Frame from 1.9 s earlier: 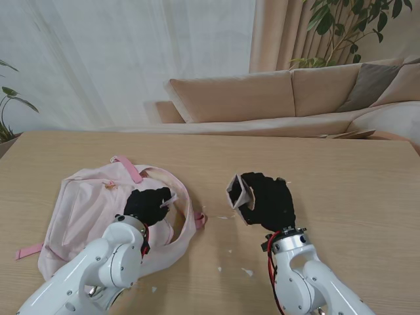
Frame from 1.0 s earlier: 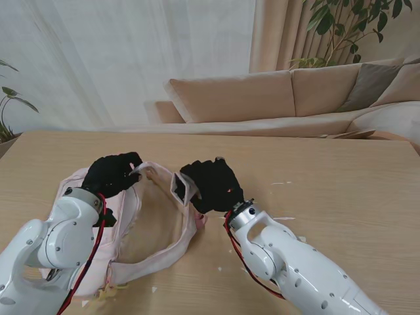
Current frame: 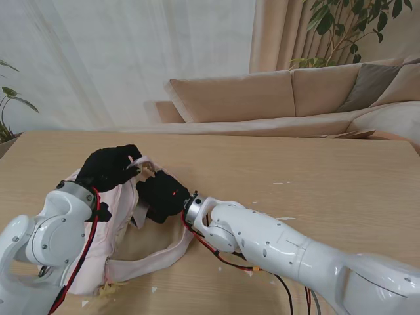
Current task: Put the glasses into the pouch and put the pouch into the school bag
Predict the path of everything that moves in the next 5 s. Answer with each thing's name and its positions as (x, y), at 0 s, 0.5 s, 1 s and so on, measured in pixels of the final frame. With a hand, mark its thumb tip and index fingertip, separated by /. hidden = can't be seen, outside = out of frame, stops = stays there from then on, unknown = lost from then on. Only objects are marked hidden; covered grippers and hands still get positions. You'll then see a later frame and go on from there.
pink school backpack: (118, 224) (118, 224) (119, 224) (119, 224) (120, 224) (120, 224) (120, 224) (120, 224) (121, 223) (136, 221) (151, 217)
left robot hand: (138, 169)/(140, 158) (138, 170)/(140, 159) (141, 171)/(143, 159) (142, 173)/(144, 161) (161, 188)/(164, 177) (173, 200)/(176, 187) (177, 208)/(177, 189) (159, 213)/(157, 189) (146, 230)/(143, 205) (160, 231)/(157, 207) (181, 214)/(175, 193)
right robot hand: (148, 215)/(138, 186) (142, 212)/(137, 186) (139, 218)/(136, 187) (155, 220)/(142, 188) (186, 222)/(172, 189) (204, 224)/(193, 192) (211, 226)/(201, 194) (210, 222)/(197, 191) (207, 219)/(196, 188) (213, 218)/(201, 187) (221, 218)/(211, 187)

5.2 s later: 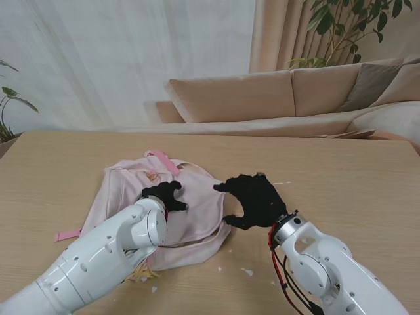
pink school backpack: (155, 215) (155, 215) (156, 214) (160, 208) (167, 201) stops
left robot hand: (186, 207)/(180, 186) (177, 211)/(178, 188) (150, 233)/(161, 206) (163, 226)/(170, 199) (167, 215)/(171, 190) (151, 233)/(159, 205) (140, 255)/(151, 224) stops
right robot hand: (223, 219)/(214, 187) (225, 220)/(215, 188) (220, 220)/(211, 188) (222, 221)/(213, 189) (218, 229)/(208, 197) (195, 249)/(183, 224) (184, 260)/(177, 249) (181, 261)/(178, 252) (174, 259)/(176, 250) (171, 256)/(169, 247) (169, 258)/(166, 250)

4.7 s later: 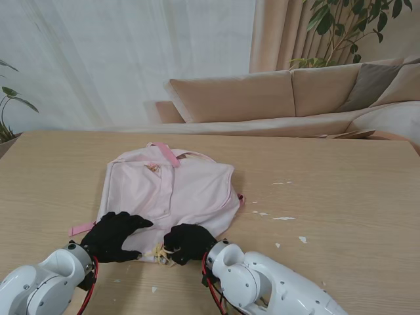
pink school backpack: (167, 201) (167, 201) (167, 201) (167, 201) (167, 201) (166, 201) (164, 200) (161, 199) (159, 199) stops
left robot hand: (141, 255)/(152, 224) (140, 255)/(152, 224) (140, 255)/(151, 224) (140, 256)/(150, 225) (140, 260)/(154, 230) (136, 254)/(153, 235) (133, 243)/(143, 238) (130, 241)/(139, 238) (126, 240)/(135, 236) (122, 238)/(130, 233) (144, 243)/(151, 220)
right robot hand: (171, 256)/(167, 249) (168, 260)/(165, 251) (172, 257)/(160, 250) (174, 252)/(161, 251) (172, 246)/(162, 247) (179, 239)/(171, 242) (190, 231)/(185, 234) (205, 227)/(201, 230) (223, 220)/(219, 220) (239, 211)/(235, 211) (237, 212)/(233, 211)

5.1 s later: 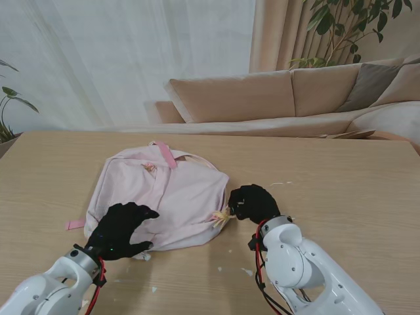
pink school backpack: (156, 199) (156, 199) (153, 199) (142, 200) (140, 202) (138, 203) (135, 209) (130, 215) stops
left robot hand: (152, 245)/(158, 215) (188, 253)/(192, 218) (177, 236)/(183, 224) (152, 240)/(161, 229) (165, 240)/(172, 230) (178, 241)/(183, 231) (171, 250)/(176, 240) (151, 262)/(159, 250) (146, 261)/(154, 240) (157, 235)/(157, 208) (188, 249)/(183, 225)
right robot hand: (236, 213)/(231, 212) (232, 211)/(226, 211) (239, 209)/(234, 208) (242, 203)/(238, 202) (238, 204)/(233, 203) (234, 204)/(229, 203) (238, 200)/(233, 199) (243, 195)/(239, 194) (245, 192)/(240, 192) (242, 195)/(236, 195) (240, 198)/(235, 197)

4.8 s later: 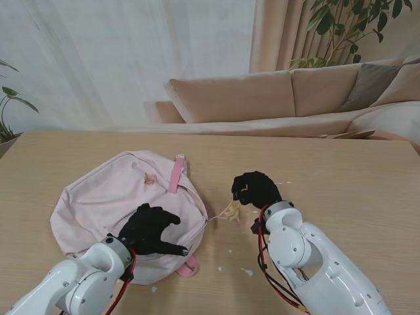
pink school backpack: (129, 216) (130, 217) (136, 224) (139, 227) (139, 228) (140, 227) (148, 224) (163, 221) stops
left robot hand: (187, 251)/(179, 222) (189, 244)/(190, 230) (191, 255)/(197, 246) (182, 265)/(192, 252) (162, 254)/(169, 222) (147, 241)/(153, 212) (151, 232)/(166, 206) (171, 231)/(193, 210) (193, 247)/(206, 223) (207, 266)/(211, 241) (202, 270)/(208, 258)
right robot hand: (240, 198)/(234, 198) (241, 197)/(236, 197) (250, 193)/(245, 193) (252, 194)/(247, 194) (249, 195)/(244, 195) (248, 195)/(244, 195) (249, 194)/(244, 194) (250, 194)/(246, 194) (250, 193)/(246, 193) (249, 192)/(245, 192) (248, 191)/(243, 191)

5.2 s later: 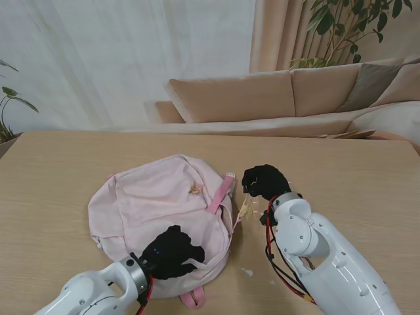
pink school backpack: (163, 224) (150, 225) (147, 222) (146, 222) (146, 222) (144, 225) stops
left robot hand: (195, 267)/(202, 260) (156, 268)/(165, 261) (133, 255)/(142, 247) (182, 260)/(180, 231) (188, 244)/(191, 225) (178, 247)/(184, 235) (165, 249)/(171, 237) (157, 248)/(164, 237) (167, 252)/(173, 228) (162, 223)/(164, 192) (148, 205)/(147, 171)
right robot hand: (249, 190)/(244, 190) (240, 186)/(235, 186) (234, 186)/(229, 186) (232, 190)/(227, 190) (228, 194)/(223, 194) (227, 193)/(222, 193) (227, 190)/(223, 190) (228, 188)/(224, 188) (224, 185)/(220, 177) (217, 180)/(218, 162) (205, 198)/(202, 169)

